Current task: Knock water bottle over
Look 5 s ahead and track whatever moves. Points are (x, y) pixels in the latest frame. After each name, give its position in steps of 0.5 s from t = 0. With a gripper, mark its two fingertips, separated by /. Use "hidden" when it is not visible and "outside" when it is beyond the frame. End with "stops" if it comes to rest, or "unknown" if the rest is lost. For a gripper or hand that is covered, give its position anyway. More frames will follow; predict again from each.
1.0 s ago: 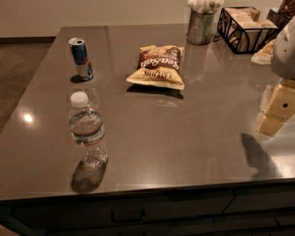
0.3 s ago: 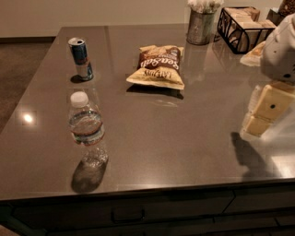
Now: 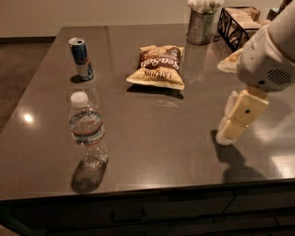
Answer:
clear plastic water bottle: (88, 130) (88, 130) (88, 130) (88, 130) (88, 130) (88, 130) (88, 130) (91, 119) (105, 101) (127, 98) (149, 94)
robot gripper: (223, 141)/(219, 67) (184, 142)/(188, 70) (153, 145)/(161, 74) (125, 157)/(137, 84) (98, 168)/(114, 94) (83, 165)/(101, 96) (69, 147)/(85, 108) (73, 129)/(81, 100) (88, 109)/(94, 84) (113, 106)/(116, 82) (137, 102)/(138, 79)

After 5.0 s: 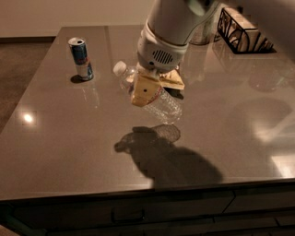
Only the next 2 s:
clear plastic water bottle: (149, 94) (155, 100) (161, 105) (155, 111) (149, 118)
robot gripper: (137, 102)/(138, 79) (145, 109)/(145, 86) (152, 115)/(151, 93) (152, 129)/(150, 93) (152, 143)/(148, 94)

